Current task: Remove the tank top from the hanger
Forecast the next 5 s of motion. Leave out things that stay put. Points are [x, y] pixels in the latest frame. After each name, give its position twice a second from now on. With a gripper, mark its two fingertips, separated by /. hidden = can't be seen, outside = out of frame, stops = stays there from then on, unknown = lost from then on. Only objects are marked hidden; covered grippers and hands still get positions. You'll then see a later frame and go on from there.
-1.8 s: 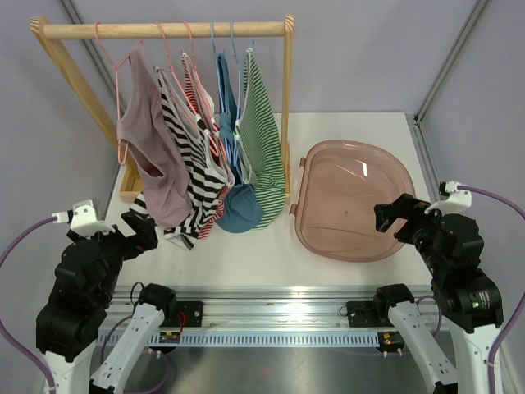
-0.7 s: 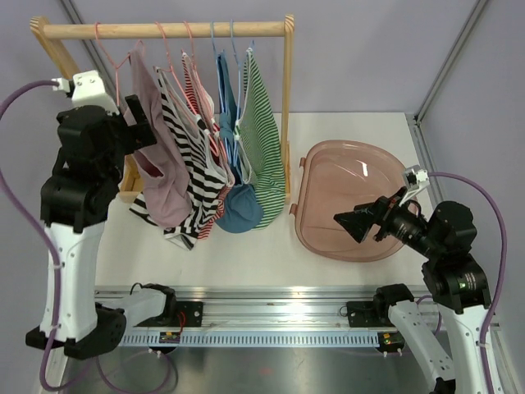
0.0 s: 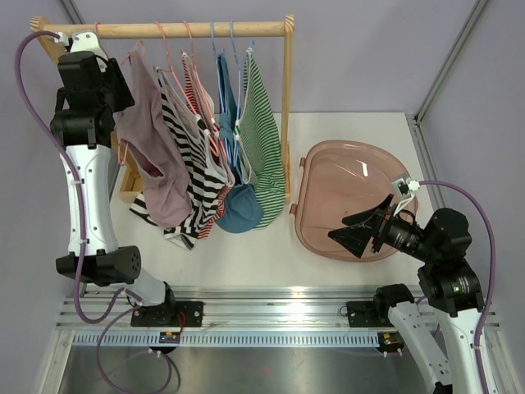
mauve tank top: [156, 152] [156, 156] [147, 153] [145, 175] [164, 217] [184, 232] [191, 231] [192, 231] [192, 231] [195, 227] [199, 219]
black-and-white striped tank top: [182, 171] [182, 171] [182, 171] [182, 171] [182, 171] [186, 167] [190, 161] [191, 159] [191, 159] [189, 161] [186, 161]
red-and-white striped tank top: [207, 152] [207, 152] [207, 152] [207, 152] [207, 152] [208, 147] [209, 143] stops
pink hanger: [125, 89] [123, 92] [100, 92] [104, 135] [138, 209] [168, 243] [192, 239] [199, 241] [197, 245] [201, 247] [205, 226]
robot's left gripper: [109, 95]/[125, 91] [125, 94]/[125, 94] [107, 84]/[107, 84] [93, 123]/[94, 123] [150, 213]/[150, 213] [186, 243]/[187, 243] [225, 246]/[225, 246] [224, 254]/[224, 254] [222, 256]/[222, 257] [215, 265]/[216, 265] [213, 250]/[213, 251]
robot's right gripper: [330, 231]/[342, 219] [330, 231]/[342, 218] [330, 231]/[342, 218] [331, 229]/[344, 216] [329, 226]/[341, 213] [305, 218]/[313, 211] [250, 226]/[265, 223] [230, 220]/[246, 215] [227, 210]/[230, 209] [254, 200]/[254, 200] [263, 188]/[263, 188]

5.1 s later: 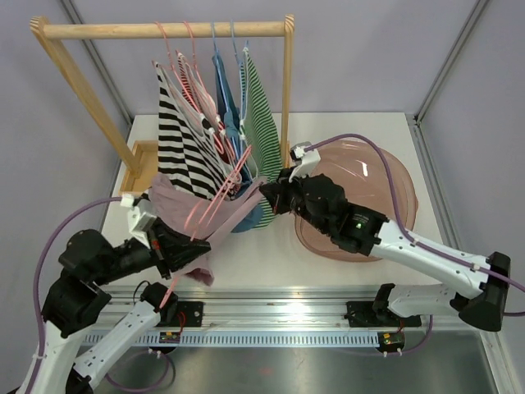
mauve tank top: [199, 218] [221, 229] [223, 241] [228, 250] [228, 250] [228, 250] [228, 250] [228, 250] [228, 250] [235, 248] [288, 230]
pink hanger: [205, 222] [200, 145] [130, 164] [160, 179] [145, 135] [129, 91] [126, 81] [130, 83] [126, 87] stops
robot's left gripper: [211, 244]/[211, 244] [217, 170]/[217, 171] [147, 174]/[148, 174] [180, 178]/[180, 178] [162, 128]/[163, 128] [144, 86]/[145, 86] [139, 76]/[139, 76] [134, 107]/[148, 90] [129, 165]/[154, 151] [136, 185]/[165, 176] [136, 186]/[168, 179]
robot's right gripper: [262, 186]/[262, 186] [239, 189]/[239, 189] [244, 235]/[244, 235] [239, 249]/[261, 234] [251, 243]/[273, 229] [251, 246]/[273, 231] [247, 252]/[269, 238] [234, 266]/[256, 249] [238, 267]/[254, 253] [248, 251]/[248, 251] [297, 195]/[298, 194]

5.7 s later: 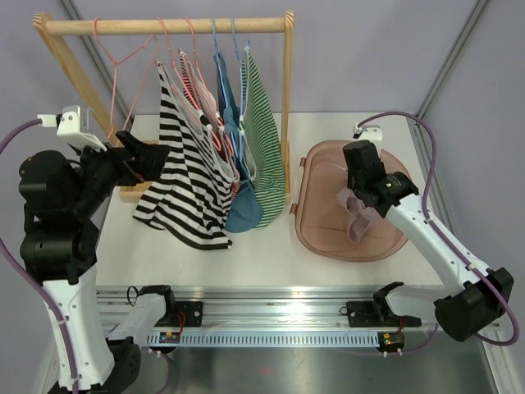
black-and-white striped tank top: [185, 177] [185, 177] [183, 180] [179, 184] [175, 188] [169, 189] [177, 217] [184, 246] stops
pink hanger: [188, 94] [188, 94] [183, 94] [170, 93] [156, 99] [144, 121] [164, 188] [186, 254] [187, 258] [188, 257] [190, 255]
robot's left gripper: [136, 148]/[168, 145] [162, 122]/[194, 116] [169, 105]/[194, 97] [175, 98]/[175, 98] [159, 89]/[159, 89] [149, 123]/[150, 122] [168, 213]/[169, 213] [197, 261]/[197, 261] [199, 258]/[200, 258] [200, 254]/[200, 254] [200, 253]/[200, 253]
robot's right gripper: [357, 176]/[364, 176] [342, 173]/[374, 175] [333, 187]/[363, 186] [331, 193]/[359, 191] [327, 195]/[355, 192] [322, 195]/[348, 191] [292, 212]/[305, 203] [233, 238]/[253, 228] [230, 222]/[245, 217] [232, 225]/[246, 220] [238, 216]/[238, 216]

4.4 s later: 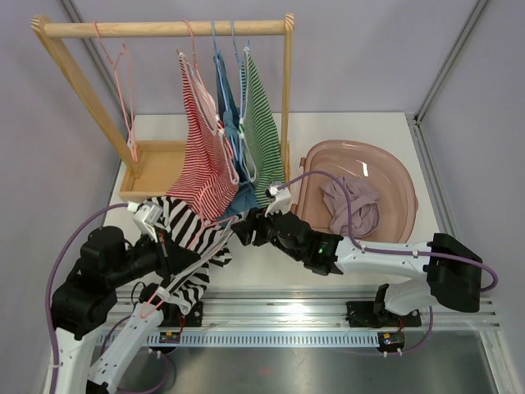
black-and-white striped tank top: [185, 247] [185, 246] [190, 242] [194, 237] [209, 247] [225, 263] [229, 265] stops
pink hanger: [188, 257] [189, 255] [194, 250] [199, 213] [181, 152] [151, 122] [148, 118] [145, 115] [137, 96] [128, 82] [126, 89]
robot's left gripper: [200, 254]/[200, 254] [200, 253]/[200, 253] [200, 253]/[200, 253] [198, 232]/[198, 233] [178, 175]/[178, 175] [151, 158]/[151, 158] [164, 180]/[165, 180] [163, 137]/[164, 137] [149, 98]/[150, 97] [138, 91]/[138, 90] [124, 115]/[145, 102]
robot's right gripper: [232, 225]/[246, 220] [237, 216]/[237, 216] [256, 200]/[256, 200] [253, 191]/[253, 191] [221, 206]/[221, 206] [235, 240]/[235, 240] [223, 265]/[246, 248] [235, 252]/[259, 235] [243, 262]/[266, 244] [240, 270]/[261, 252] [236, 278]/[258, 258]

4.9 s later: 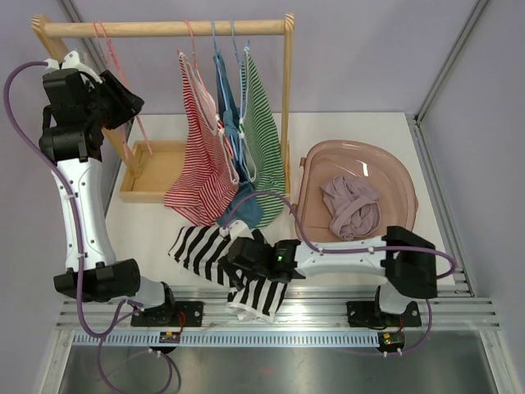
black-and-white striped tank top: [234, 268] [226, 266] [239, 263] [298, 205] [340, 197] [341, 203] [340, 209] stops
red-and-white striped tank top: [203, 158] [203, 158] [203, 162] [203, 163] [203, 163] [203, 163] [203, 163] [200, 168] [194, 167] [186, 161] [182, 221]
pink hanger: [116, 90] [129, 89] [122, 89] [122, 89] [126, 86] [124, 87] [122, 87] stops
pink hanger: [206, 93] [206, 93] [206, 93] [206, 93] [206, 93] [206, 93] [206, 93] [197, 94] [180, 89] [160, 101] [161, 196]
robot's left gripper: [128, 109]/[141, 100] [112, 146]/[145, 134] [117, 166]/[152, 159] [124, 160]/[158, 155] [120, 145]/[155, 143] [142, 112]/[174, 108] [178, 101]/[211, 94] [190, 93]/[201, 91] [181, 92]/[181, 91] [160, 100]/[161, 100] [158, 201]/[158, 201]
robot's right gripper: [234, 277]/[257, 258] [238, 269]/[245, 263] [249, 251]/[250, 250] [313, 193]/[314, 193] [349, 176]/[359, 176] [336, 175]/[368, 178] [318, 192]/[346, 192] [315, 195]/[341, 193] [314, 197]/[339, 193] [311, 197]/[336, 192] [291, 204]/[306, 195]

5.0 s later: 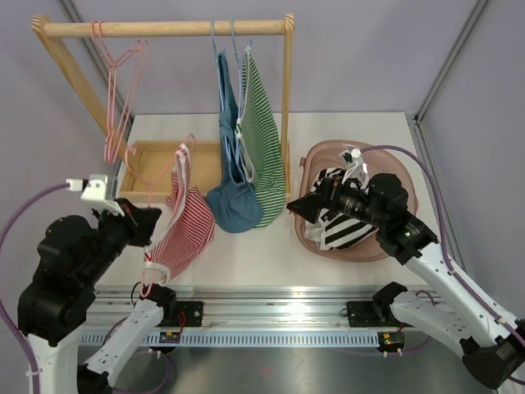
red-and-white striped tank top: [182, 227] [189, 248] [189, 250] [194, 247] [201, 245] [210, 257] [241, 267] stops
pink hanger: [161, 205] [180, 260] [183, 264] [189, 259] [199, 244] [187, 165] [146, 138] [170, 165] [162, 122] [155, 80] [151, 84]
robot's left gripper: [160, 209]/[160, 209] [182, 256]/[183, 256] [190, 261]/[190, 261] [190, 262]/[190, 262] [193, 257]/[193, 257] [188, 191]/[188, 191] [151, 160]/[151, 160] [174, 167]/[174, 167] [163, 121]/[163, 121] [158, 79]/[158, 79] [144, 94]/[151, 91]
robot's right gripper: [288, 204]/[304, 197] [226, 241]/[246, 226] [219, 220]/[227, 215] [245, 204]/[245, 204] [262, 196]/[262, 196] [239, 203]/[239, 203] [237, 219]/[237, 219] [237, 260]/[257, 247] [254, 252]/[279, 238] [250, 266]/[273, 251] [237, 282]/[260, 264]

